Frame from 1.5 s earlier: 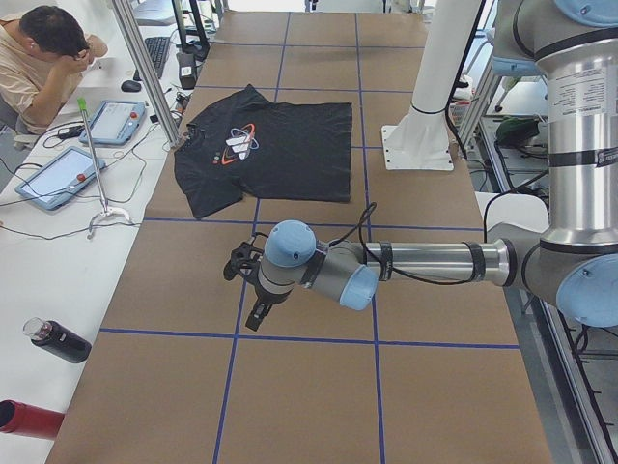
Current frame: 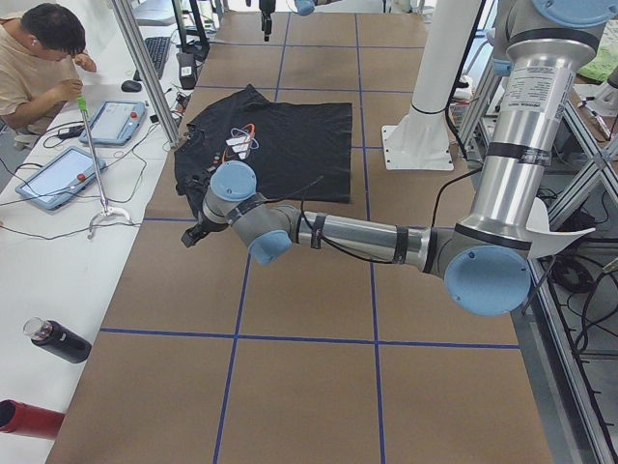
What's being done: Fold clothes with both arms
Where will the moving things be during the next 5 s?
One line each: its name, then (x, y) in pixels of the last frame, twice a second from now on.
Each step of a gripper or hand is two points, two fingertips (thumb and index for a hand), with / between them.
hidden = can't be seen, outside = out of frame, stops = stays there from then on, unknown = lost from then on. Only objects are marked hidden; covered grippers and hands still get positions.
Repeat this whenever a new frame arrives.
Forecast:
hand on the left: (78, 85)/(82, 88) (71, 80)/(75, 83) (63, 75)/(69, 78) (59, 70)/(64, 73) (61, 65)/(67, 68) (63, 61)/(69, 63) (59, 55)/(66, 57) (55, 49)/(62, 51) (52, 46)/(60, 49) (53, 49)/(60, 52) (58, 55)/(65, 61)
hand on the right: (79, 60)/(74, 56) (72, 63)/(67, 59) (66, 66)/(60, 61) (60, 65)/(55, 60) (59, 53)/(53, 48) (57, 42)/(51, 38) (61, 43)/(55, 41) (65, 44)/(59, 44) (67, 48)/(61, 48) (64, 55)/(59, 54) (51, 53)/(45, 51)
robot's left gripper: (193, 242)/(219, 224) (194, 242)/(221, 225) (195, 244)/(222, 226) (195, 245)/(222, 227) (195, 245)/(222, 227) (195, 245)/(222, 227) (195, 246)/(222, 228) (195, 245)/(222, 228) (195, 245)/(222, 227) (194, 238)/(220, 219) (184, 210)/(202, 190)
robot's right gripper: (266, 39)/(263, 29) (256, 70)/(255, 60) (250, 84)/(251, 74) (248, 89)/(249, 81) (247, 89)/(248, 85) (246, 85)/(246, 85) (240, 86)/(240, 86) (242, 104)/(242, 104) (249, 116)/(249, 115) (246, 116)/(249, 106) (241, 91)/(244, 80)

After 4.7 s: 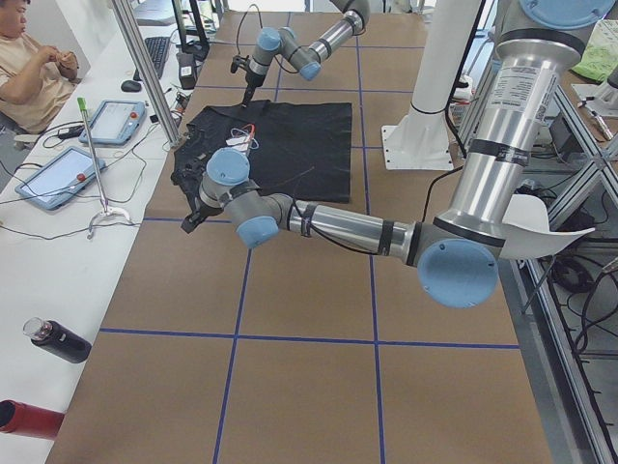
hand on the left: (53, 49)/(60, 53) (61, 58)/(68, 64) (68, 67)/(75, 74) (67, 66)/(75, 74) (67, 66)/(75, 74) (67, 65)/(74, 74) (67, 64)/(74, 72) (67, 64)/(74, 72) (67, 64)/(74, 71) (66, 63)/(72, 69) (60, 59)/(67, 63)
hand on the right: (64, 57)/(58, 56) (45, 51)/(39, 49) (28, 46)/(22, 42) (34, 50)/(27, 49) (39, 54)/(33, 56) (42, 58)/(36, 62) (42, 60)/(36, 64) (46, 62)/(41, 66) (50, 64)/(46, 68) (55, 63)/(52, 66) (61, 50)/(64, 52)
robot's left gripper: (191, 228)/(214, 208) (183, 206)/(199, 186) (184, 210)/(194, 191) (192, 217)/(198, 200) (192, 218)/(197, 202) (194, 218)/(198, 205) (196, 218)/(199, 207) (197, 206)/(197, 205) (198, 189)/(198, 188) (211, 167)/(211, 166) (217, 163)/(217, 162)
robot's right gripper: (243, 110)/(247, 99) (241, 80)/(243, 70) (248, 58)/(247, 48) stops

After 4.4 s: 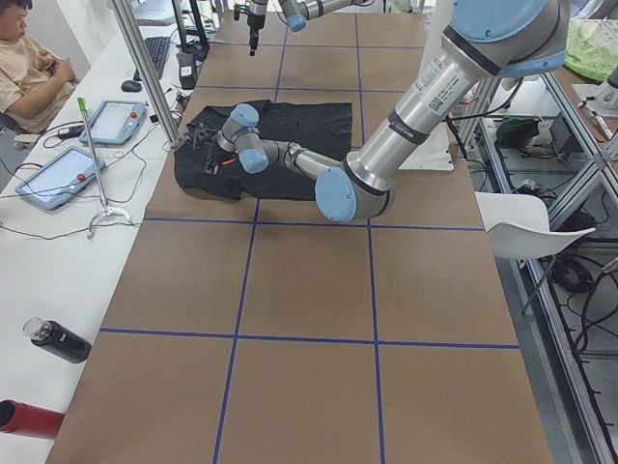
hand on the left: (68, 64)/(73, 71) (62, 59)/(68, 65) (56, 55)/(62, 59) (53, 53)/(60, 55) (53, 52)/(60, 54) (52, 52)/(61, 53) (52, 51)/(61, 53) (52, 51)/(61, 53) (53, 49)/(61, 51) (53, 46)/(61, 48) (55, 44)/(63, 46)
hand on the right: (53, 66)/(49, 70) (60, 53)/(61, 55) (66, 41)/(73, 41) (70, 34)/(79, 33) (70, 32)/(79, 31) (70, 31)/(80, 30) (71, 30)/(80, 29) (71, 29)/(80, 28) (71, 26)/(80, 25) (71, 23)/(80, 22) (75, 22)/(84, 22)
robot's left gripper: (207, 172)/(207, 171) (216, 162)/(216, 161) (218, 163)/(219, 156) (236, 162)/(243, 144) (278, 166)/(285, 146) (320, 186)/(324, 166) (342, 199)/(344, 178) (343, 201)/(344, 187) (343, 199)/(343, 192) (343, 202)/(344, 194) (343, 199)/(343, 197)
robot's right gripper: (251, 55)/(250, 45) (252, 56)/(251, 46) (252, 57)/(251, 47) (261, 59)/(262, 50) (300, 72)/(301, 64) (332, 81)/(333, 72) stops

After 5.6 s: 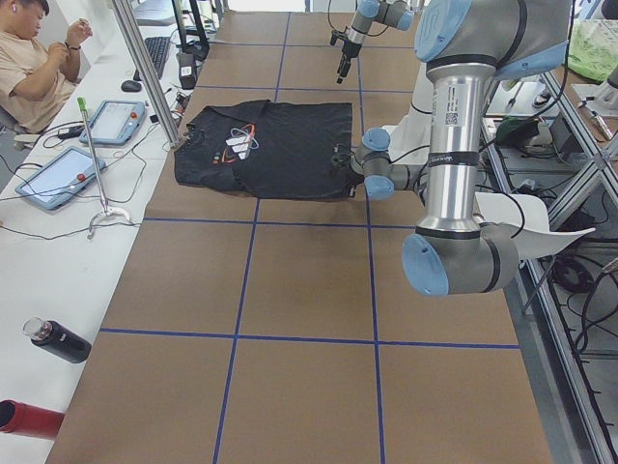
black printed T-shirt: (266, 150) (266, 150) (266, 150) (266, 150) (266, 150) (266, 150) (273, 145) (280, 142) (285, 144) (289, 147) (277, 148)
hand on the left: (59, 45)/(67, 48) (55, 46)/(63, 49) (52, 47)/(60, 50) (50, 47)/(58, 50) (50, 47)/(58, 50) (50, 46)/(58, 50) (44, 42)/(51, 45) (40, 38)/(46, 42) (47, 40)/(53, 45) (53, 42)/(60, 47) (51, 48)/(59, 52)
hand on the right: (78, 24)/(87, 23) (78, 24)/(87, 23) (78, 24)/(87, 23) (78, 24)/(87, 23) (78, 24)/(87, 23) (78, 24)/(87, 23) (79, 24)/(88, 24) (76, 24)/(84, 24) (52, 26)/(51, 27) (27, 28)/(18, 29) (18, 28)/(9, 28)
robot's left gripper: (343, 193)/(343, 193) (342, 189)/(342, 189) (341, 189)/(341, 189) (340, 189)/(340, 188) (340, 189)/(340, 188) (340, 189)/(340, 188) (342, 180)/(342, 179) (364, 149)/(364, 149) (378, 142)/(378, 142) (348, 156)/(348, 156) (303, 146)/(303, 146)
robot's right gripper: (338, 83)/(338, 74) (343, 96)/(344, 87) (348, 104)/(348, 96) (349, 106)/(350, 99) (351, 106)/(351, 102) (351, 105)/(351, 104) (349, 100)/(349, 99) (362, 76)/(362, 76) (374, 65)/(374, 65) (346, 71)/(346, 71) (309, 72)/(309, 72)

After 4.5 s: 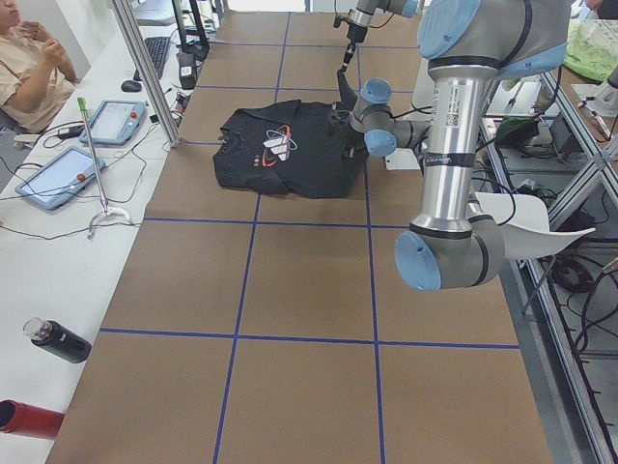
black printed T-shirt: (290, 147) (276, 148) (270, 147) (264, 147) (262, 147) stops
hand on the left: (53, 43)/(60, 47) (51, 49)/(59, 53) (50, 48)/(57, 50) (48, 48)/(56, 47) (48, 49)/(56, 48) (50, 51)/(57, 49) stops
hand on the right: (26, 28)/(16, 29) (17, 28)/(9, 28) (24, 32)/(16, 31) (32, 36)/(24, 35) (31, 33)/(23, 30) (25, 27)/(18, 22) (20, 21)/(13, 14) (28, 27)/(22, 22) (42, 38)/(37, 38) (54, 46)/(49, 49) (56, 43)/(52, 43)
robot's left gripper: (346, 156)/(346, 156) (301, 146)/(301, 146) (265, 143)/(265, 142) (236, 152)/(236, 151) (222, 173)/(222, 173) (221, 179)/(221, 179) (218, 178)/(218, 178) (215, 177)/(215, 177) (214, 179)/(214, 177) (211, 184)/(219, 171) (241, 193)/(252, 176)
robot's right gripper: (344, 71)/(344, 71) (307, 72)/(307, 71) (281, 64)/(281, 64) (265, 68)/(265, 68) (257, 78)/(257, 78) (254, 81)/(254, 81) (253, 79)/(253, 79) (250, 81)/(250, 81) (248, 84)/(248, 84) (245, 83)/(250, 75) (251, 79)/(257, 69)

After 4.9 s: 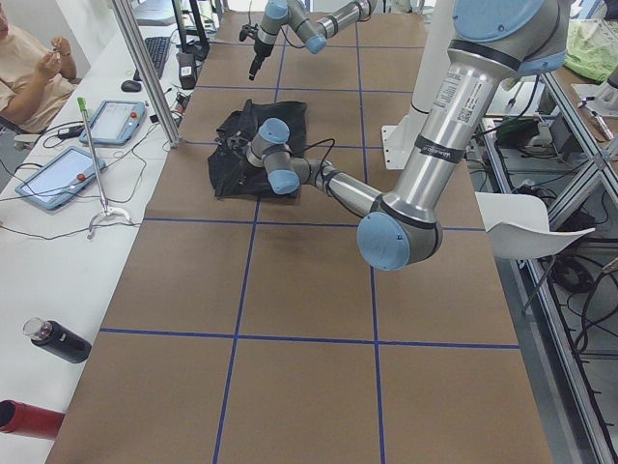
black printed T-shirt: (259, 150) (259, 150) (259, 150) (259, 151) (257, 154) (247, 168) (238, 178) stops
hand on the left: (51, 55)/(58, 52) (51, 56)/(58, 53) (50, 55)/(57, 52) (40, 41)/(44, 30) (31, 28)/(33, 11) (29, 25)/(29, 8) (27, 23)/(26, 7) (25, 28)/(26, 12) (25, 30)/(28, 14) (29, 24)/(34, 8) (34, 18)/(40, 3)
hand on the right: (56, 43)/(52, 43) (54, 44)/(50, 45) (53, 44)/(48, 45) (47, 37)/(43, 29) (41, 30)/(39, 15) (39, 27)/(35, 12) (36, 26)/(32, 11) (35, 31)/(32, 16) (36, 33)/(34, 18) (40, 30)/(40, 15) (44, 27)/(45, 12)
robot's left gripper: (236, 193)/(247, 175) (277, 198)/(285, 179) (287, 202)/(293, 187) (291, 195)/(291, 195) (287, 201)/(287, 201) (229, 228)/(229, 228) (184, 224)/(184, 224) (179, 228)/(192, 215) (183, 230)/(201, 213) stops
robot's right gripper: (251, 79)/(257, 69) (253, 79)/(259, 68) (253, 80)/(259, 69) (253, 80)/(259, 70) (254, 82)/(260, 71) (256, 84)/(261, 74) (257, 86)/(262, 76) (254, 102)/(261, 91) (254, 122)/(262, 113) (260, 131)/(267, 123) (267, 138)/(272, 132)

